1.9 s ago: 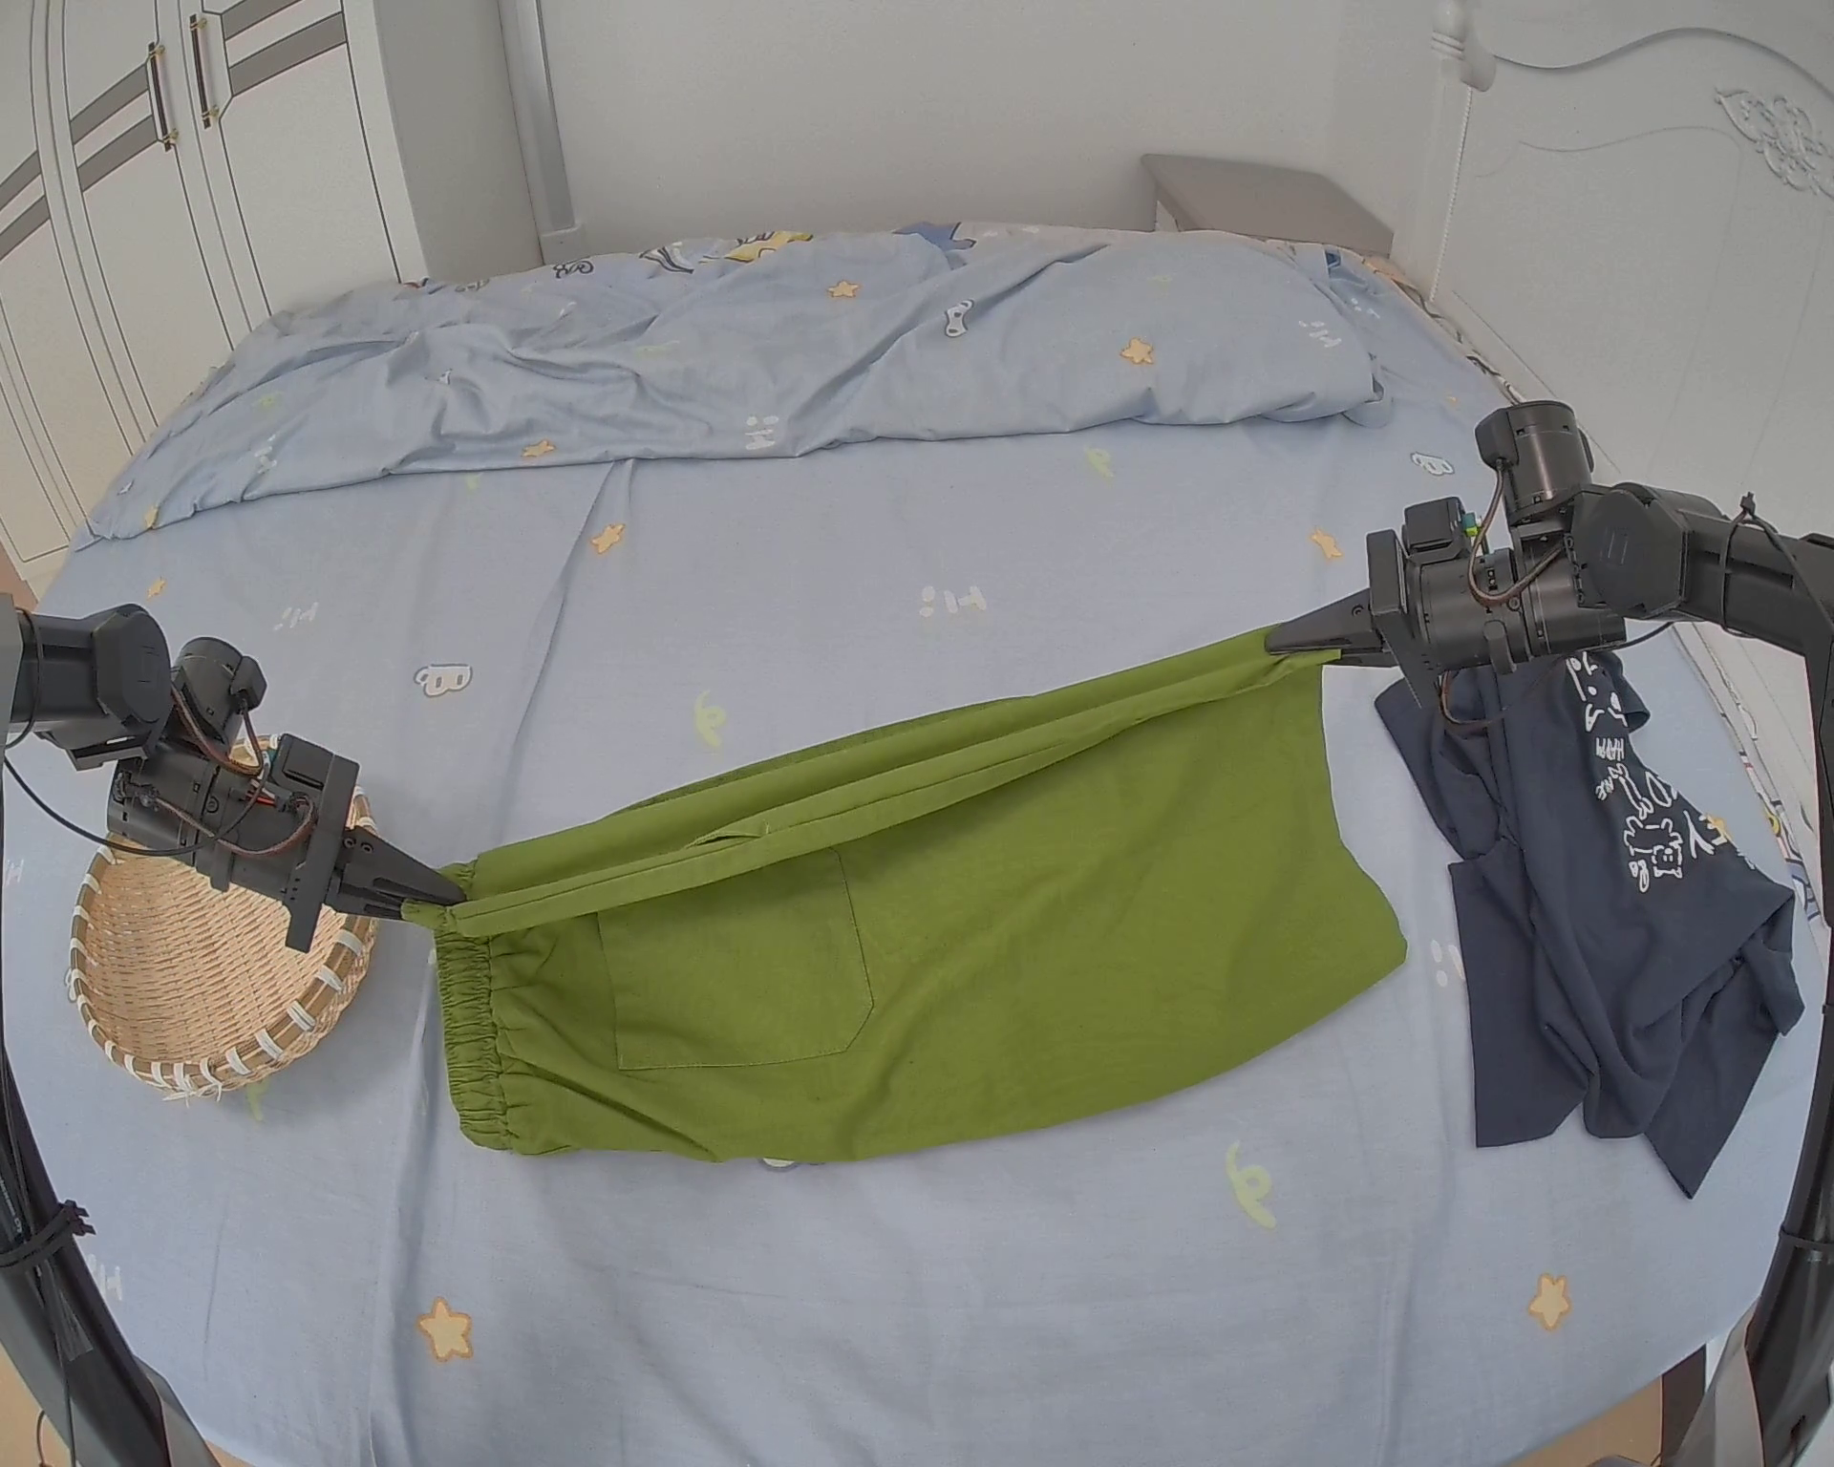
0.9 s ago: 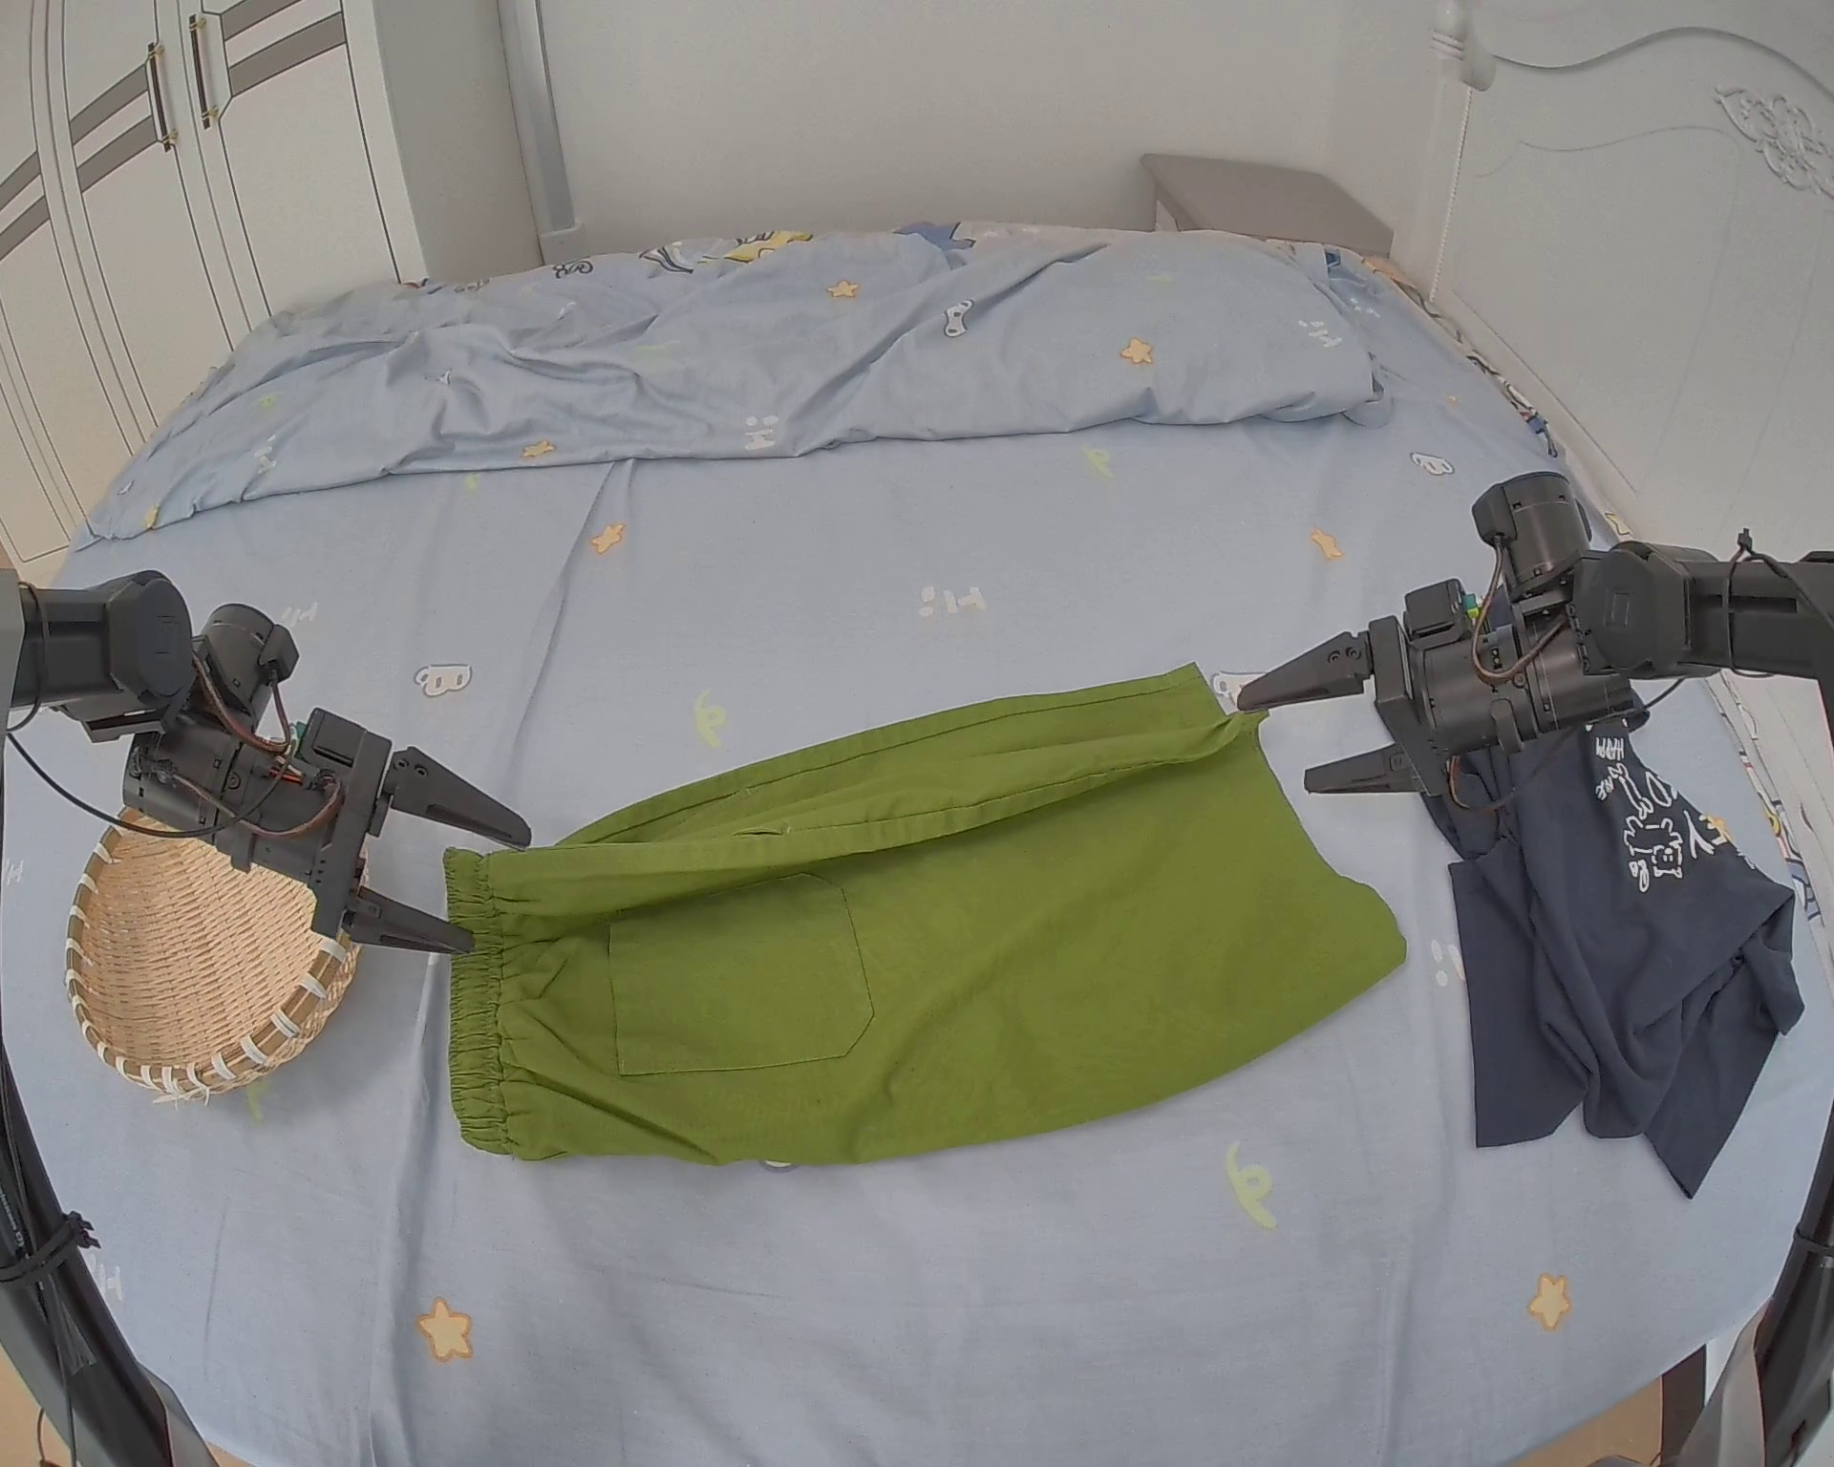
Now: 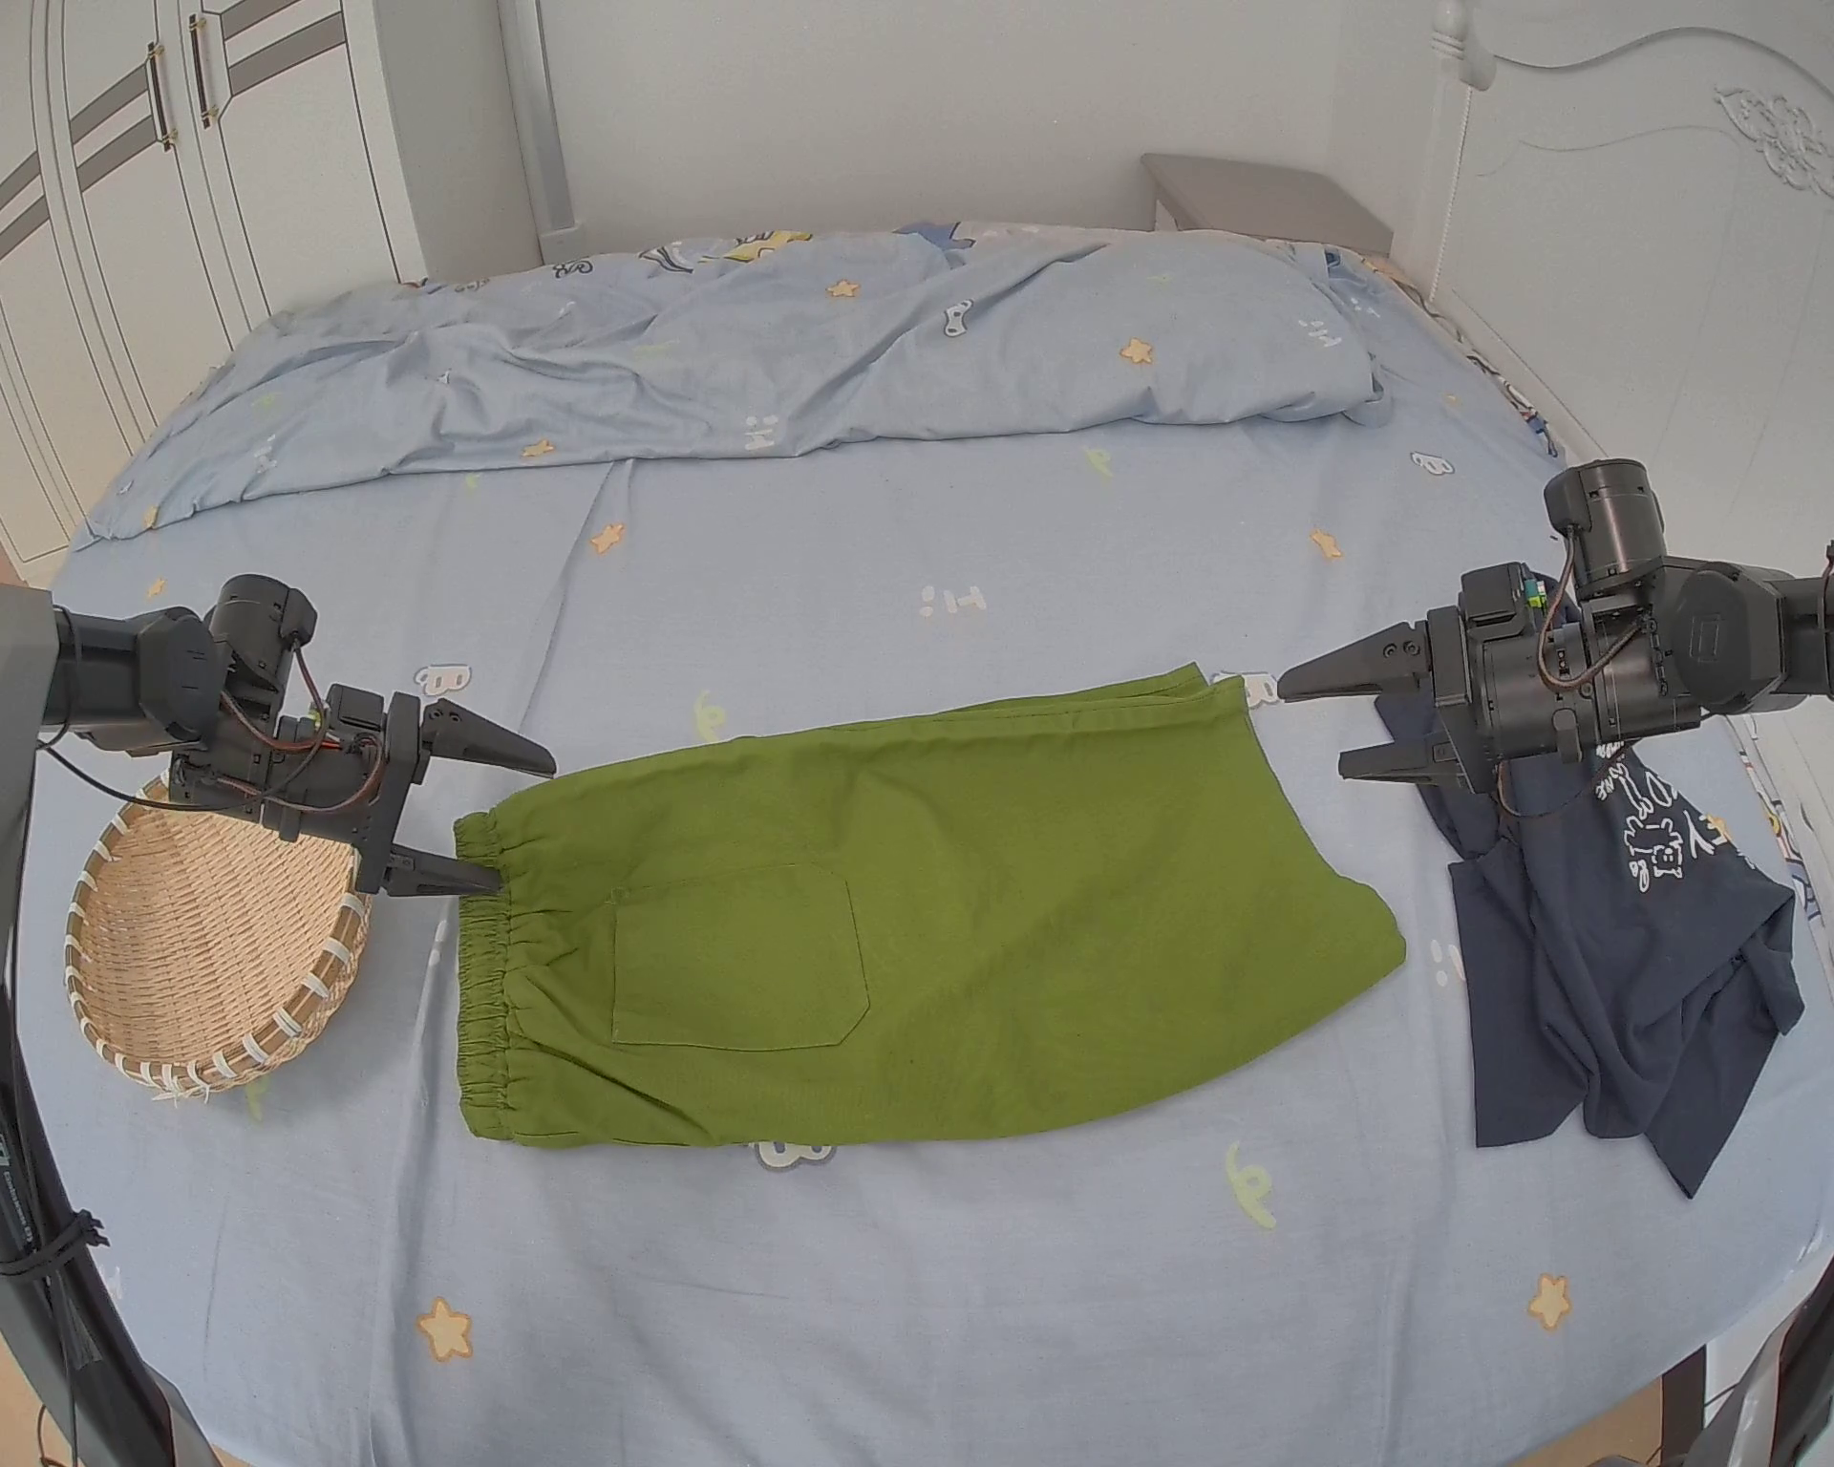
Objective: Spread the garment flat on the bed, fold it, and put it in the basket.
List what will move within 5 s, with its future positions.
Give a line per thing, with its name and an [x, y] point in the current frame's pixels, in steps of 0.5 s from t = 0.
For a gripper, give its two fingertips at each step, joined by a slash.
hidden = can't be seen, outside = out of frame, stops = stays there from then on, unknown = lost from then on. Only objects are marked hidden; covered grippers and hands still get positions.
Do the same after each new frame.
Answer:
robot's left gripper: [491, 869]/[539, 759] [465, 996]/[510, 925] [464, 1069]/[511, 1034] [494, 1054]/[538, 1009] [525, 1021]/[564, 962] [529, 991]/[535, 979] [517, 956]/[523, 943] [519, 954]/[524, 941] [521, 955]/[526, 942] [516, 952]/[521, 938] [510, 980]/[515, 963]
robot's right gripper: [1276, 695]/[1334, 767] [1291, 710]/[1348, 783] [1315, 751]/[1369, 821] [1310, 756]/[1365, 824] [1310, 751]/[1364, 818] [1318, 749]/[1375, 815] [1295, 839]/[1356, 892] [1285, 919]/[1349, 960] [1255, 915]/[1313, 962] [1290, 933]/[1295, 938] [1315, 935]/[1319, 940]

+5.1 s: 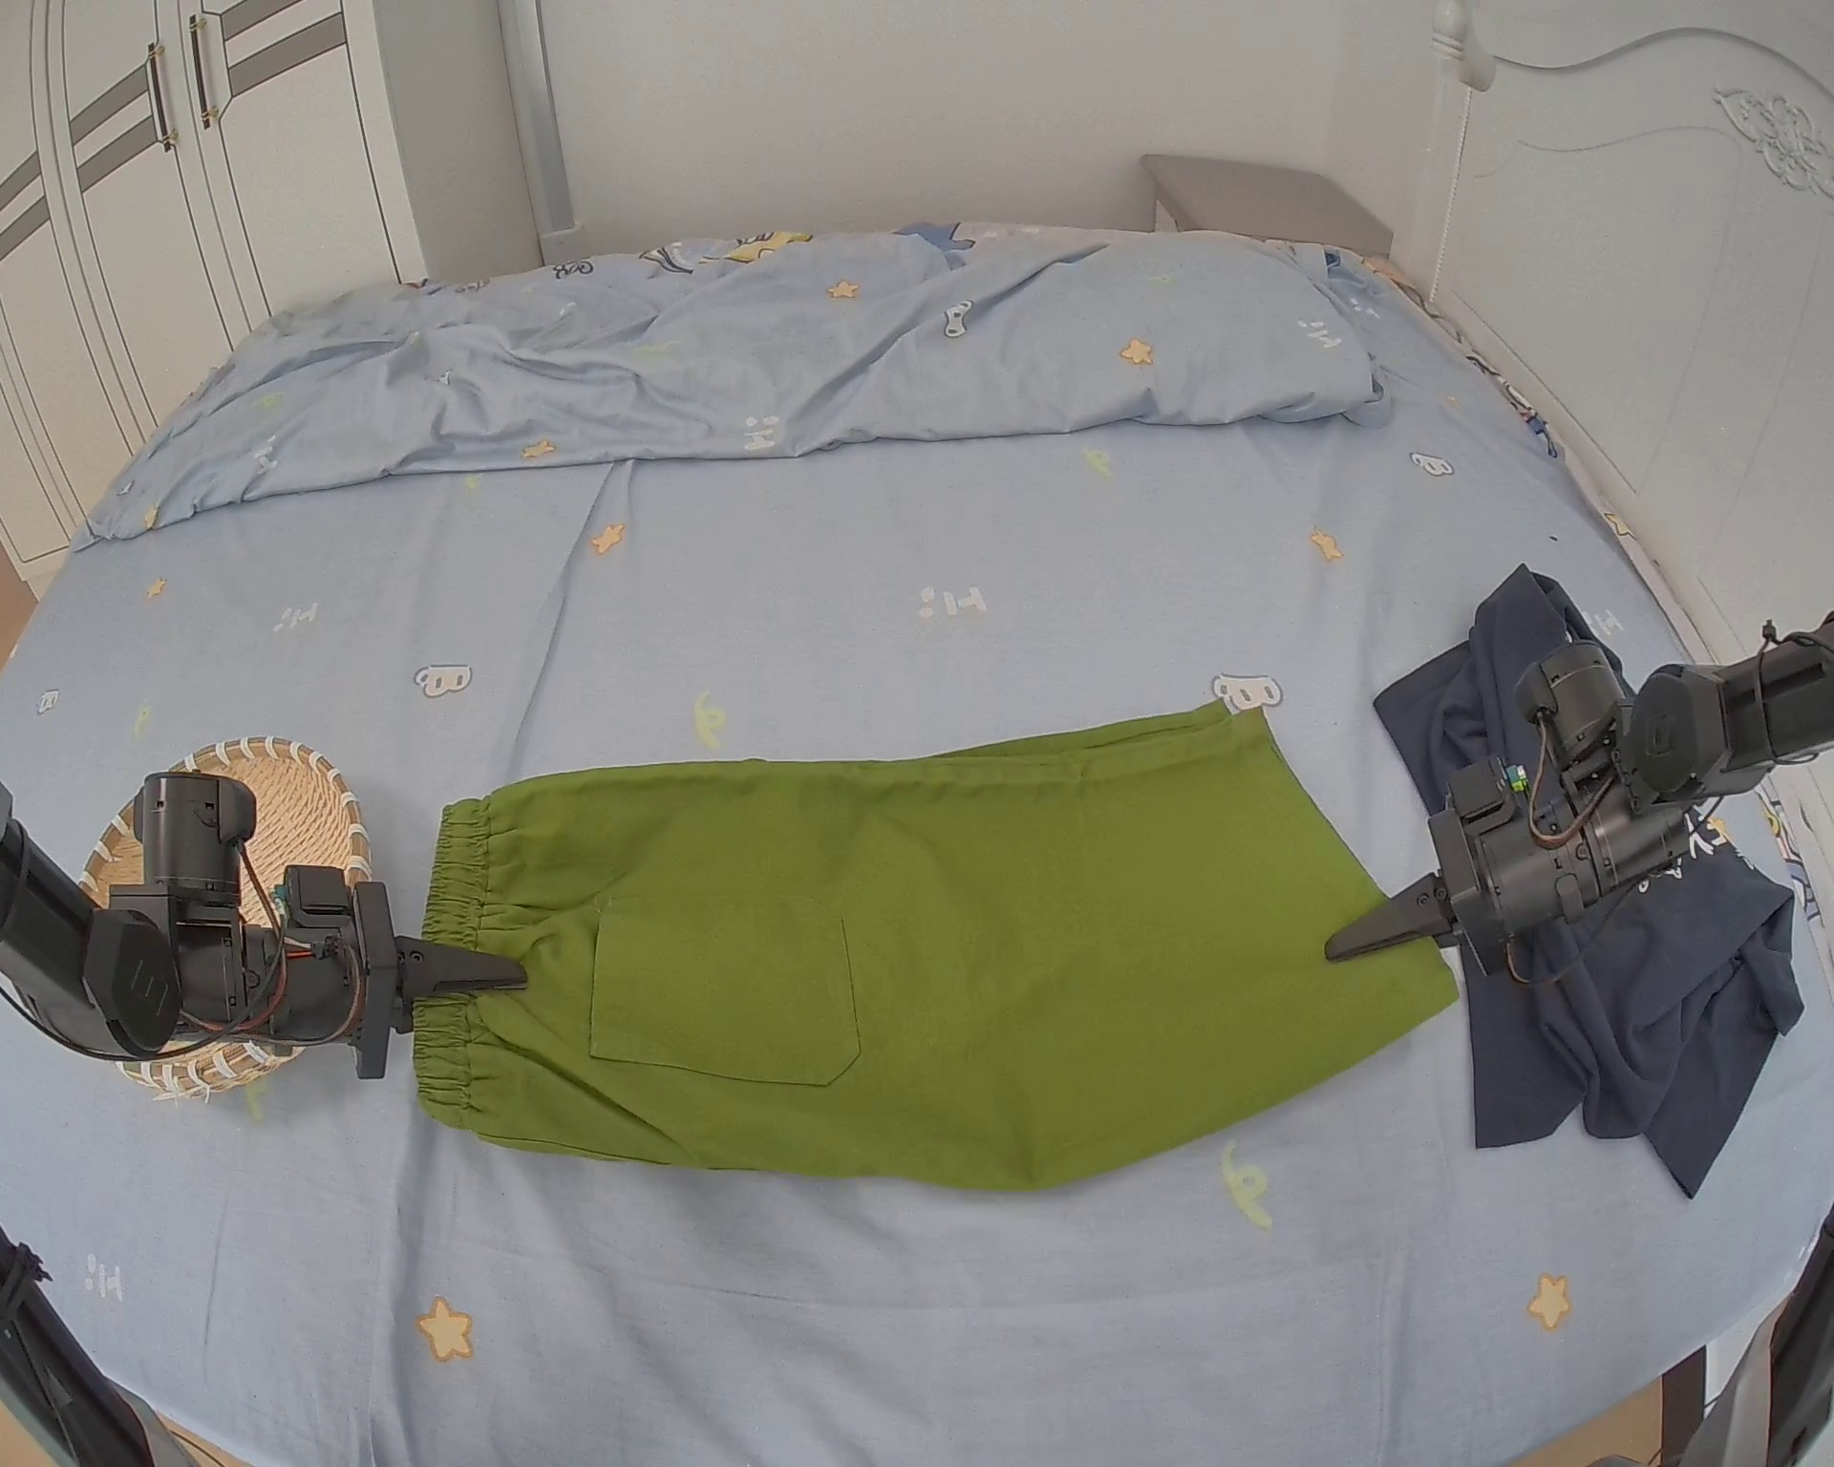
green shorts: [923, 954] [915, 1104] [908, 1201] [897, 1226] [865, 1232] [722, 1212] [759, 1200] [832, 1195] [918, 1215] [955, 1227] [959, 1229]
robot's left gripper: [504, 981]/[509, 964] [454, 1086]/[460, 1072] [441, 1243]/[449, 1235] [437, 1249]/[445, 1242] [398, 1256]/[407, 1248] [248, 1150]/[257, 1141] [356, 1123]/[369, 1119] [601, 1145]/[627, 1153] [914, 1187]/[950, 1194] [1005, 1191]/[1211, 1199] [908, 1150]/[1097, 1101]
robot's right gripper: [1323, 953]/[1328, 957] [1339, 1144]/[1343, 1146] [1331, 1291]/[1334, 1290] [1301, 1319]/[1340, 1309] [1355, 1187]/[1422, 1178] [1435, 1023]/[1498, 1023] [1446, 1006]/[1506, 1006] [1438, 1010]/[1500, 1011] [1410, 1039]/[1478, 1039] [1393, 1053]/[1463, 1053] [1393, 1052]/[1463, 1053]

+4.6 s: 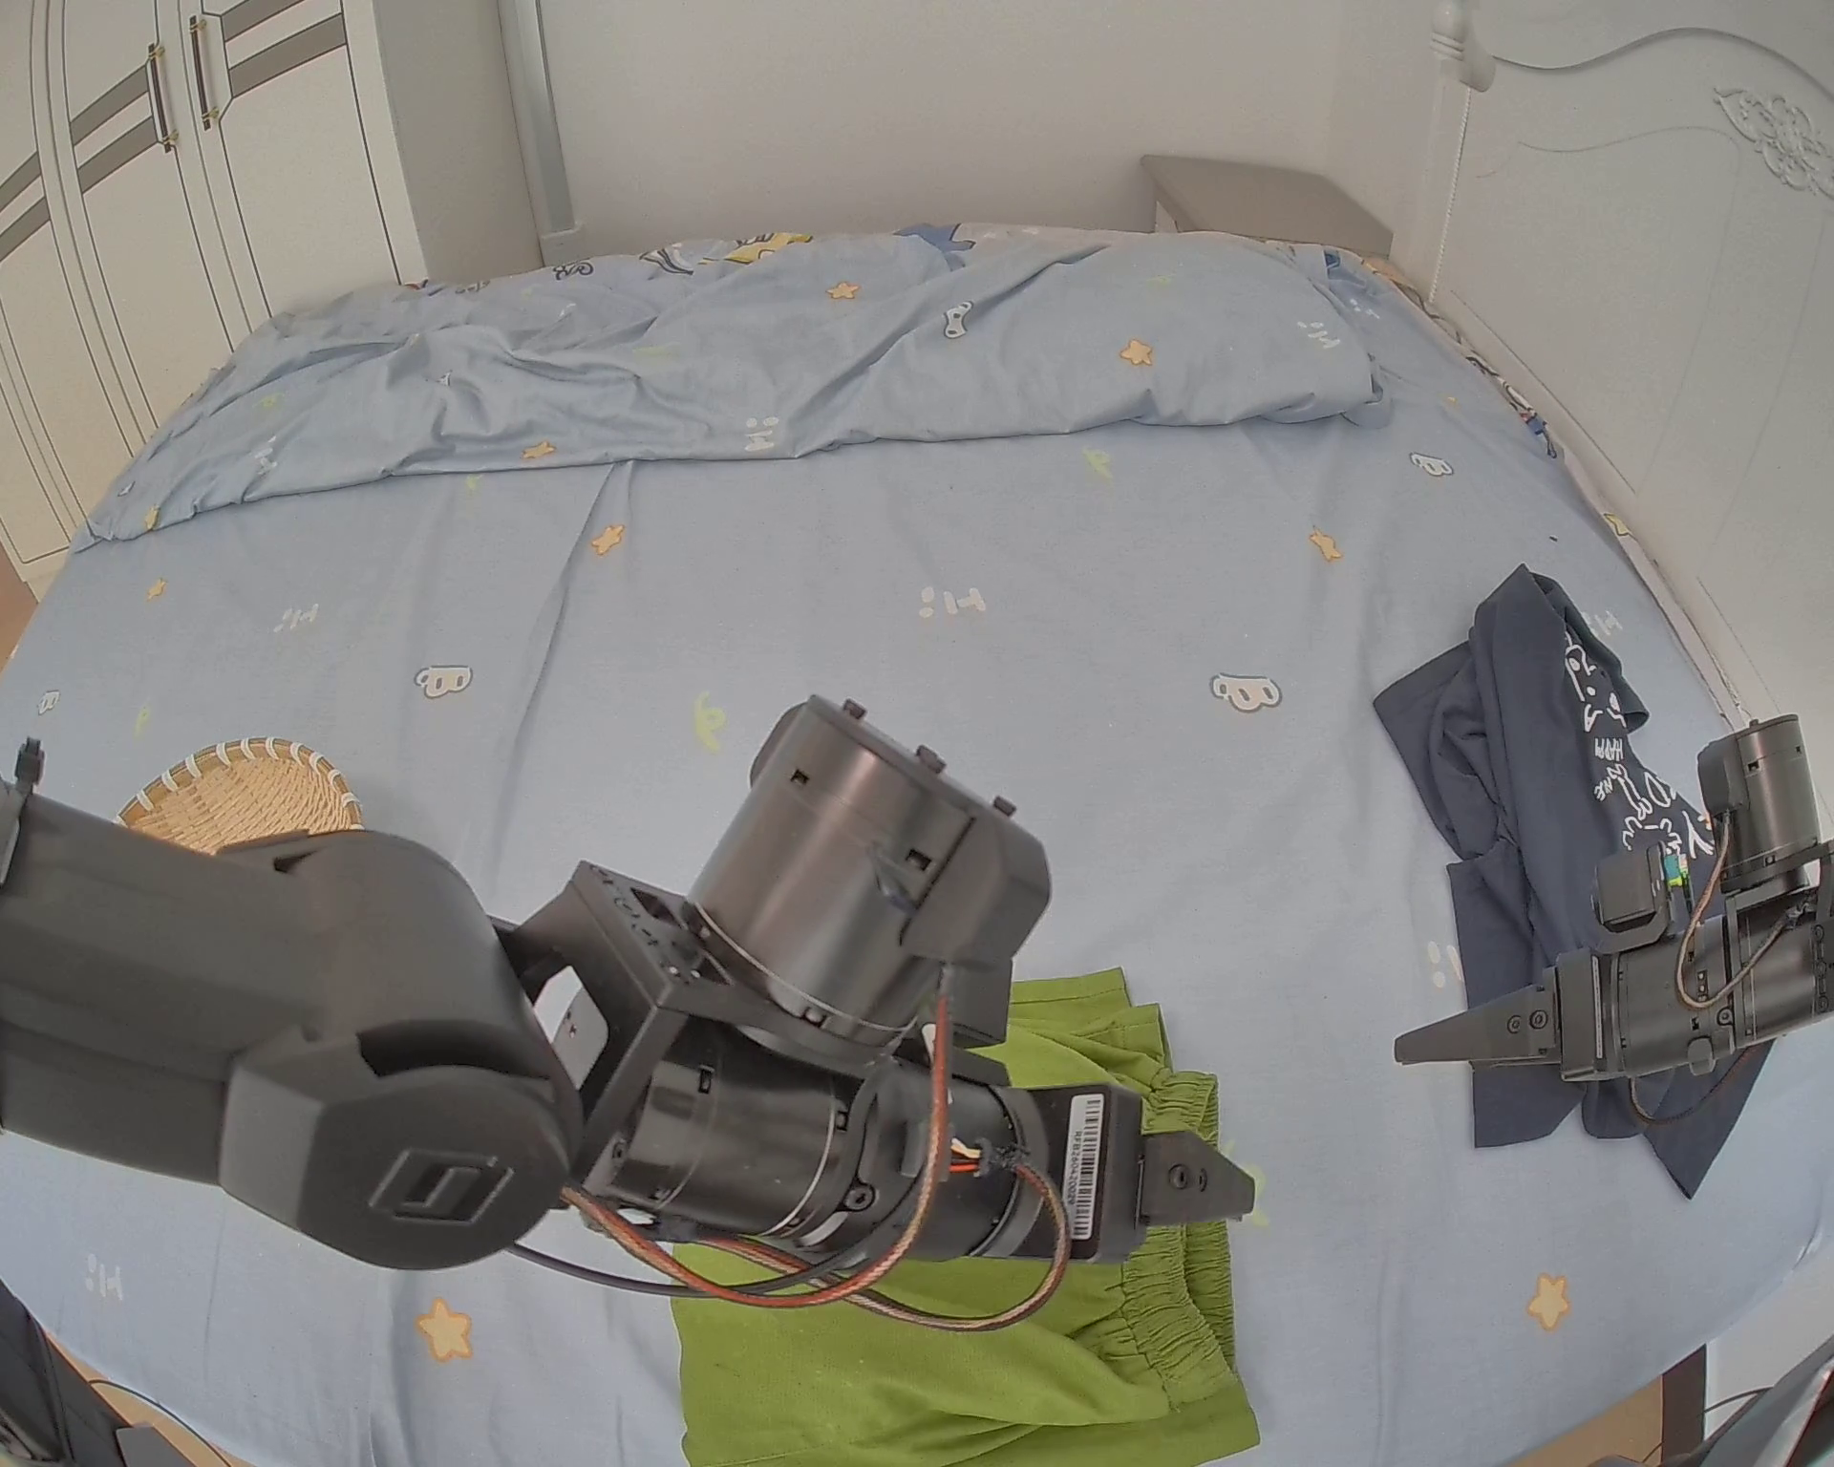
green shorts: [960, 1229] [959, 1229] [957, 1229] [957, 1229] [960, 1226] [923, 1195] [814, 1109] [771, 1067] [728, 1025] [721, 979] [692, 863]
robot's left gripper: [1019, 1186]/[1235, 1182] [836, 1154]/[1006, 1097] [572, 1210]/[652, 1169] [721, 1240]/[805, 1218] [820, 1274]/[893, 1253] [819, 1217]/[827, 1212] [716, 1035]/[725, 1026] [627, 881]/[635, 871] [644, 903]/[653, 894] [688, 916]/[697, 910] [664, 752]/[673, 744]
robot's right gripper: [1392, 1054]/[1463, 1054] [1394, 1050]/[1464, 1051] [1412, 1050]/[1475, 1040] [1426, 1044]/[1486, 1030] [1427, 1041]/[1487, 1027] [1433, 953]/[1492, 954] [1377, 862]/[1442, 879] [1322, 894]/[1395, 908] [1321, 896]/[1394, 910] [1330, 889]/[1401, 903] [1342, 876]/[1412, 890]

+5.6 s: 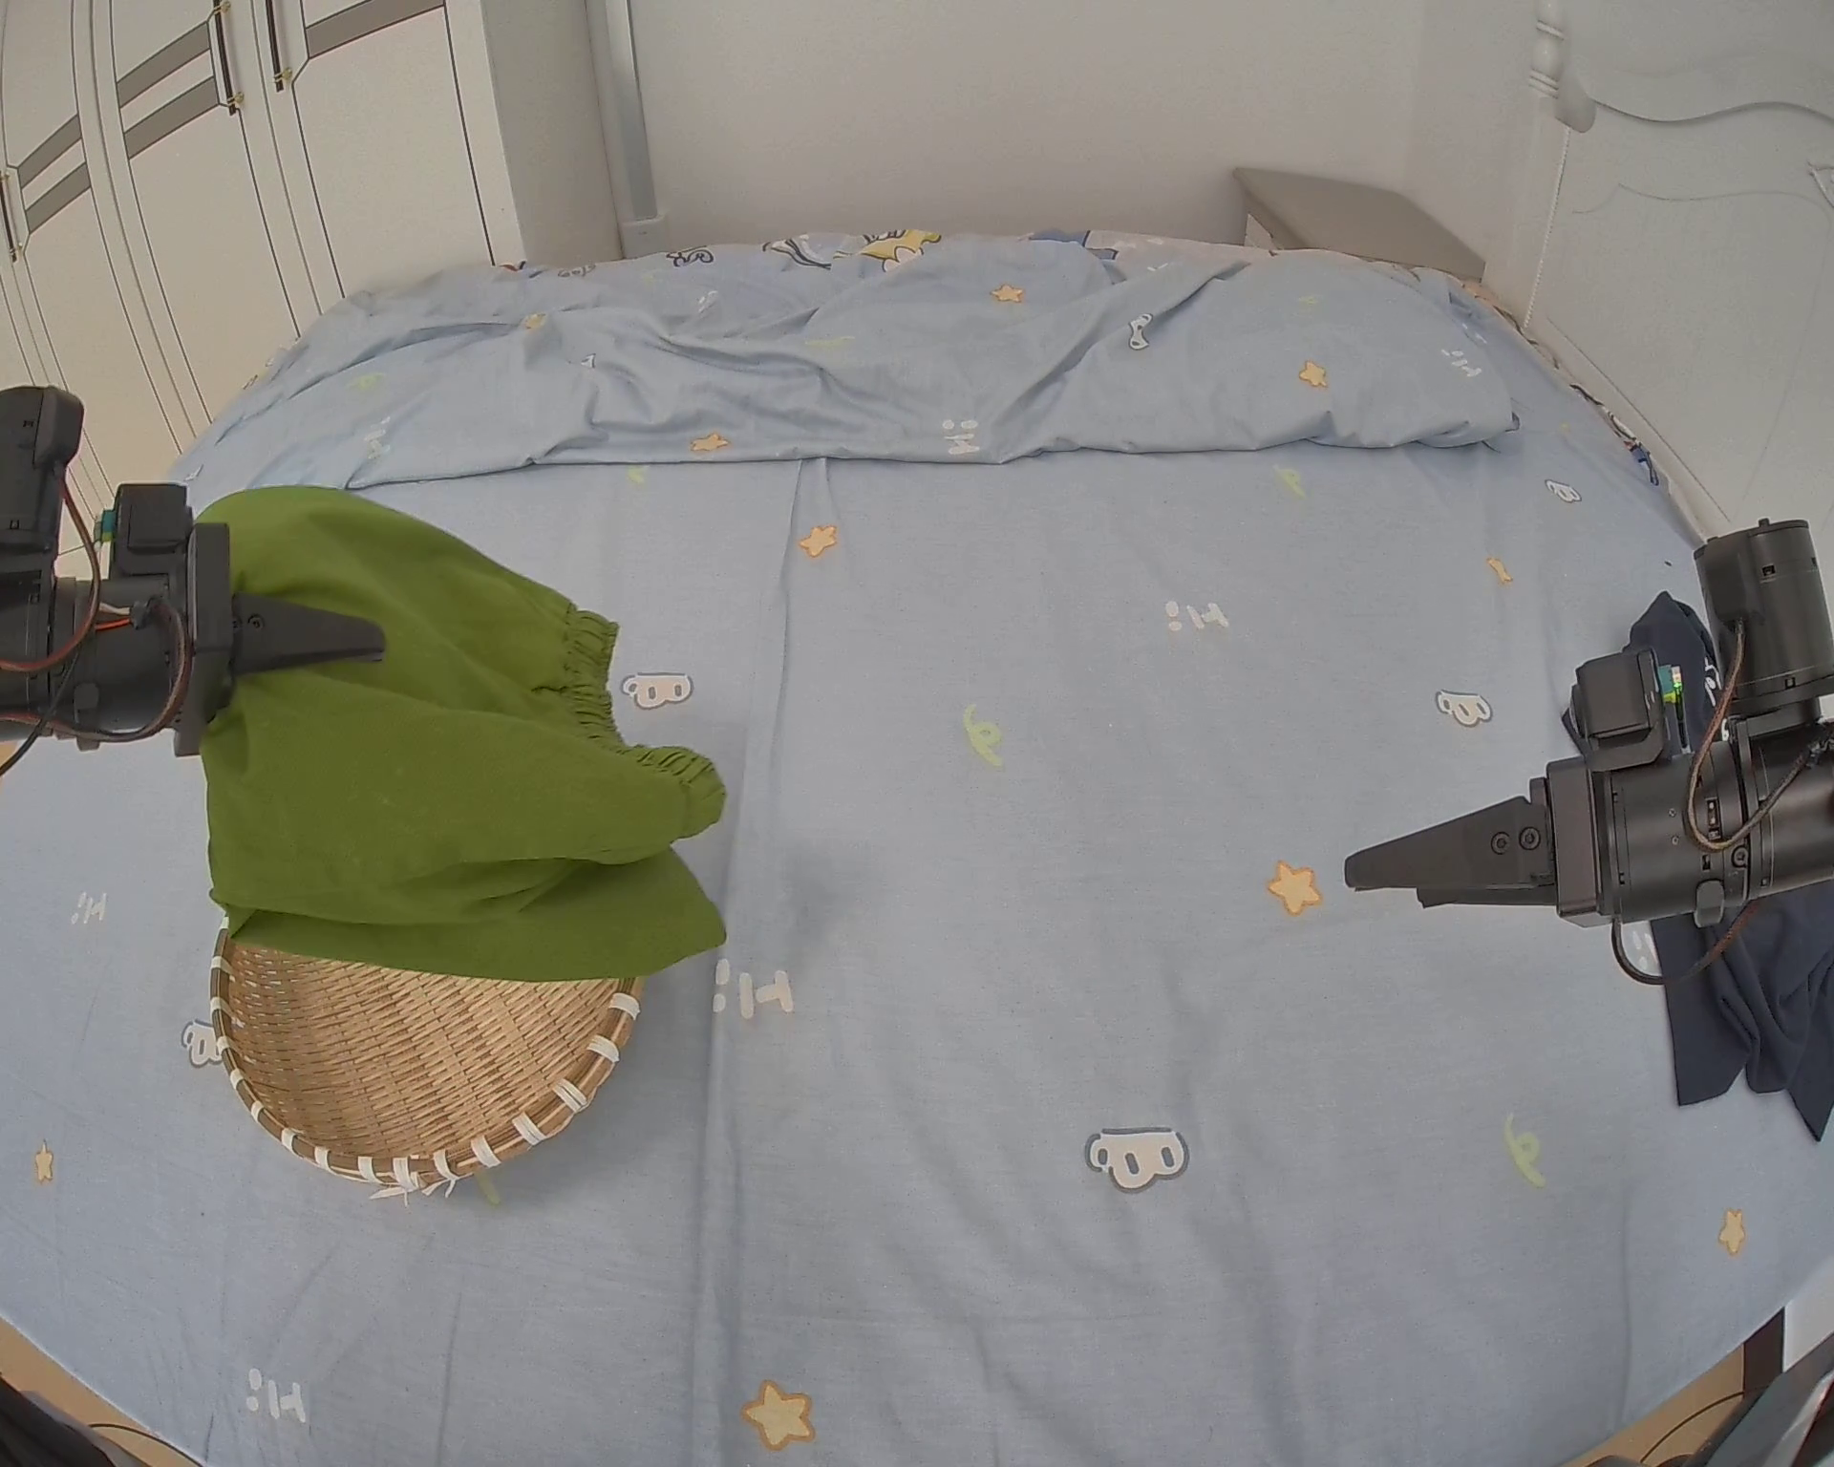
green shorts: [436, 756] [436, 885] [441, 913] stops
robot's left gripper: [363, 634]/[368, 624] [322, 848]/[327, 838] [360, 932]/[366, 924] [366, 976]/[403, 923] [257, 955]/[337, 853] [186, 977]/[258, 867] [125, 1333]/[143, 1324] [202, 1401]/[261, 1440] [53, 1200]/[169, 1262] [87, 1231]/[219, 1305] [85, 1230]/[217, 1306]
robot's right gripper: [1344, 877]/[1412, 890] [1343, 885]/[1410, 895] [1347, 894]/[1413, 899] [1344, 897]/[1410, 902] [1353, 893]/[1418, 899] [1500, 980]/[1567, 948] [1684, 1253]/[1735, 1162] [1669, 1359]/[1739, 1262] [1762, 1192]/[1826, 1139] [1753, 1198]/outside [1727, 1228]/[1825, 1157]

